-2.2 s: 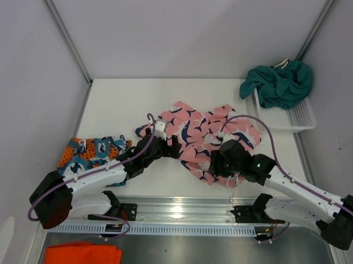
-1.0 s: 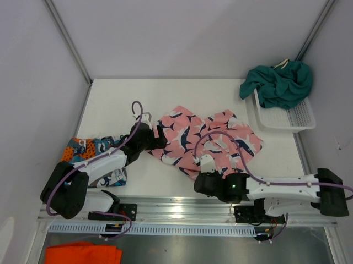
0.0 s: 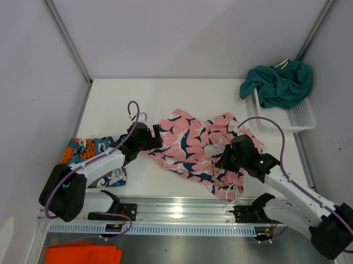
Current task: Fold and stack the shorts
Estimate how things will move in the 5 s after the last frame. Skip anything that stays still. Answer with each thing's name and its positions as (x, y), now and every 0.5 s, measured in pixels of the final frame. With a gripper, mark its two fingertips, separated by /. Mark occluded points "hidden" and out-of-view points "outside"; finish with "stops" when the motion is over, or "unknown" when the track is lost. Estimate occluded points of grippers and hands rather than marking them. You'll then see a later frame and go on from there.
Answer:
robot's left gripper: (144, 142)/(161, 140) (144, 142)/(161, 140) (144, 142)/(161, 140) (144, 142)/(161, 140) (144, 142)/(161, 140) (144, 142)/(161, 140) (144, 141)/(161, 139) (144, 141)/(161, 139) (145, 142)/(162, 140) (144, 144)/(161, 141) (138, 148)/(153, 140)
robot's right gripper: (216, 166)/(216, 166) (205, 188)/(205, 188) (206, 196)/(213, 194) (199, 198)/(207, 192) (202, 207)/(209, 200) (201, 203)/(207, 196) (198, 203)/(204, 197) (202, 197)/(206, 193) (203, 195)/(203, 195) (215, 179)/(215, 179) (218, 180)/(218, 180)

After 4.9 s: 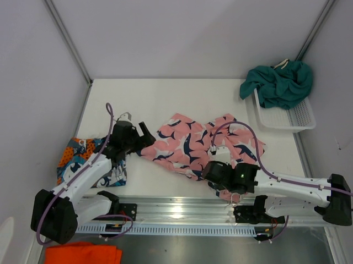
pink shark-print shorts: (206, 152) (206, 152) (206, 152) (206, 152) (191, 147) (169, 126) (154, 99) (153, 144) (166, 154) (181, 134) (180, 123)
robot's left gripper: (139, 146)/(154, 139) (139, 165)/(151, 155) (142, 162)/(148, 155) (146, 152)/(146, 152) (125, 116)/(125, 116) (110, 78)/(110, 78) (66, 83)/(66, 83) (29, 98)/(29, 98) (118, 99)/(118, 99) (116, 95)/(116, 95) (128, 83)/(128, 83)
robot's right gripper: (218, 181)/(218, 181) (218, 178)/(218, 178) (218, 178)/(218, 178) (214, 182)/(214, 182) (199, 172)/(199, 172) (218, 96)/(218, 96) (231, 96)/(231, 96) (251, 112)/(251, 112) (211, 99)/(211, 99) (205, 82)/(205, 82) (207, 69)/(207, 69)

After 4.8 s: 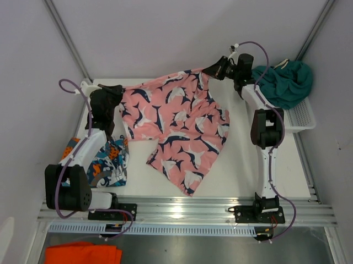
pink shark-print shorts: (178, 124) (183, 122) (189, 128) (193, 130) (198, 131) (201, 131) (200, 135) (199, 141) (199, 144) stops
robot's left gripper: (120, 86)/(120, 86) (139, 84)/(139, 84) (164, 110)/(164, 110) (179, 125)/(179, 125) (187, 138)/(187, 138) (195, 155)/(195, 155) (190, 159)/(191, 160) (173, 155)/(189, 163) (173, 157)/(188, 168) (160, 160)/(175, 161) (169, 165)/(177, 165)
robot's right gripper: (203, 71)/(203, 71) (210, 69)/(210, 69) (218, 86)/(218, 86) (224, 90)/(224, 90) (229, 83)/(229, 83) (236, 94)/(236, 94) (236, 100)/(236, 100) (244, 115)/(244, 115) (238, 128)/(238, 128) (239, 134)/(239, 134) (239, 134)/(239, 134)

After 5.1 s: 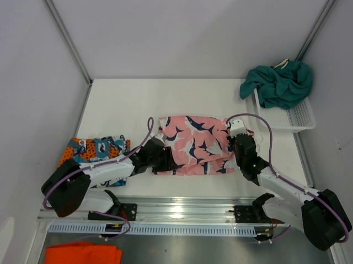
pink shark-print shorts: (199, 145) (199, 145) (195, 143) (181, 137) (177, 137) (175, 140) (175, 143) stops
robot's left gripper: (168, 167)/(177, 167) (170, 167)/(177, 166) (167, 156)/(167, 156) (148, 125)/(148, 125) (140, 112)/(140, 112) (135, 130)/(135, 130) (128, 137)/(128, 137) (127, 141)/(127, 141) (131, 146)/(131, 146) (129, 151)/(129, 151) (128, 154)/(129, 153)
robot's right gripper: (239, 134)/(239, 134) (239, 134)/(239, 134) (239, 134)/(239, 134) (227, 141)/(227, 141) (220, 137)/(220, 137) (214, 157)/(214, 157) (211, 169)/(211, 169) (215, 163)/(215, 163) (218, 162)/(218, 162) (217, 172)/(217, 172) (211, 173)/(214, 164)

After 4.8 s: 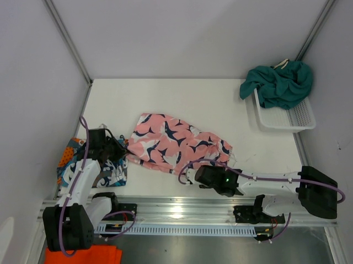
pink shark-print shorts: (175, 145) (175, 146) (175, 147) (175, 148) (177, 147) (181, 145) (183, 145) stops
robot's left gripper: (128, 153)/(129, 152) (131, 155)/(132, 154) (131, 157)/(131, 157) (126, 159)/(126, 159) (118, 167)/(134, 157) (126, 149)/(143, 141) (152, 115)/(167, 110) (160, 125)/(173, 119) (149, 118)/(162, 110) (147, 116)/(158, 110) (147, 119)/(158, 113)
robot's right gripper: (216, 177)/(216, 168) (203, 165)/(212, 150) (203, 149)/(203, 149) (212, 147)/(212, 147) (213, 147)/(213, 147) (218, 136)/(221, 137) (224, 126)/(225, 127) (215, 134)/(215, 134) (219, 135)/(219, 135) stops

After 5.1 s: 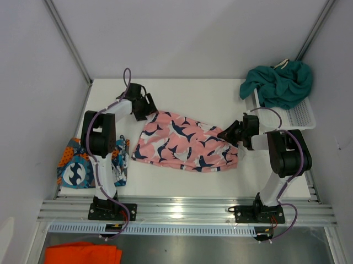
robot's left gripper: (147, 119)/(158, 113) (146, 116)/(153, 113) (154, 115)/(154, 115) (150, 108)/(150, 108) (145, 108)/(150, 105) (149, 105)/(160, 100) (187, 135)/(199, 135) (205, 150)/(217, 154) (204, 154)/(216, 158) (206, 153)/(217, 157) (208, 152)/(219, 156)
robot's right gripper: (219, 134)/(219, 135) (218, 134)/(219, 135) (218, 134)/(219, 134) (217, 135)/(217, 135) (216, 134)/(217, 134) (216, 121)/(227, 129) (230, 150)/(240, 162) (225, 161)/(232, 175) (226, 152)/(230, 166) (228, 148)/(234, 161) (233, 154)/(234, 157)

